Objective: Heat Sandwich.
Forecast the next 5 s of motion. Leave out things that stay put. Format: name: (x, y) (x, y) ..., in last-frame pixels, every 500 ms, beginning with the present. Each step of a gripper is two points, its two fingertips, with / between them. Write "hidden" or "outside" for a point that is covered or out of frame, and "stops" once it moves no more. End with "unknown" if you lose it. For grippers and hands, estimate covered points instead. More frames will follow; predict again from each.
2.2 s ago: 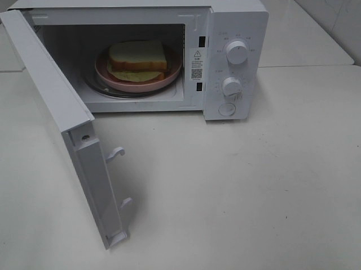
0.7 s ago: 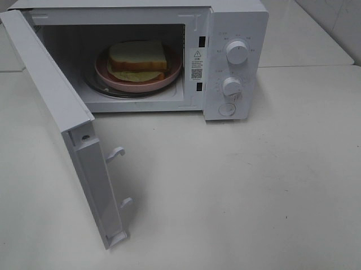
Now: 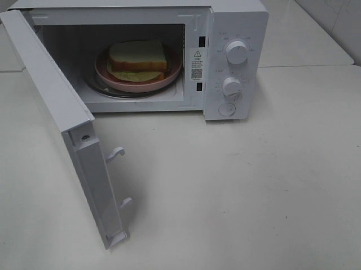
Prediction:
white microwave door: (61, 119) (61, 119) (61, 119) (61, 119) (61, 119) (61, 119) (61, 119) (61, 119) (61, 119) (95, 93) (113, 77)
left gripper: outside outside outside outside outside outside outside (1, 88)/(2, 92) (24, 90)/(26, 94) (58, 90)/(59, 94) (93, 80)/(95, 85)

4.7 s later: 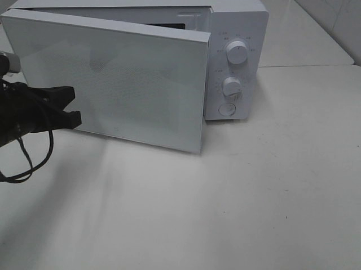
white microwave door: (112, 80) (114, 75) (115, 70) (115, 67) stops
left gripper: (72, 90)/(73, 94) (107, 74)/(109, 78) (146, 59)/(148, 63) (166, 60)/(169, 63) (168, 64)/(171, 66) (152, 83)/(155, 85) (126, 123)/(131, 122) (101, 163)/(106, 159) outside outside outside

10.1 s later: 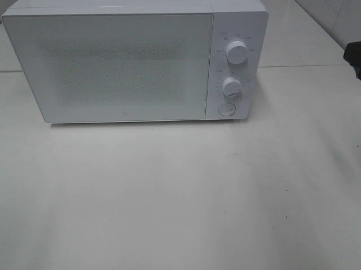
right gripper: (345, 55)/(347, 47) (310, 77)/(313, 71) (282, 100)/(286, 95) (256, 110)/(262, 106) (234, 103)/(246, 100) (219, 96)/(237, 95) (216, 91)/(240, 91) (214, 87)/(243, 87) (215, 85)/(243, 87) (219, 85)/(242, 87) (222, 84)/(240, 88)

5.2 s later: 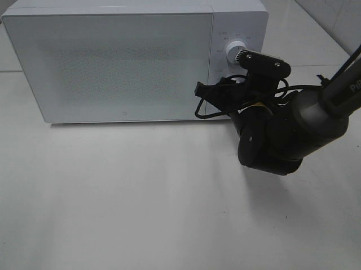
right gripper: (223, 84)/(240, 88) (227, 81)/(237, 91) (230, 79)/(234, 94) (233, 78)/(232, 94) (233, 78)/(231, 95) (231, 74)/(230, 99) (228, 69)/(229, 106) (231, 75)/(237, 113) (218, 86)/(222, 97) (211, 133)/(215, 131) (222, 174)/(224, 169)

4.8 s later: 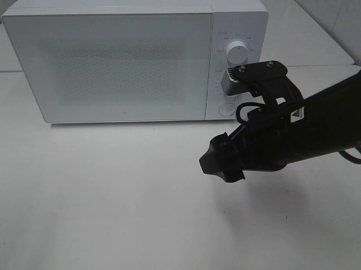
right gripper: (201, 164)/(205, 160) (253, 188)/(252, 182) (322, 213)/(320, 207) outside outside outside outside outside outside outside (349, 55)/(353, 46)

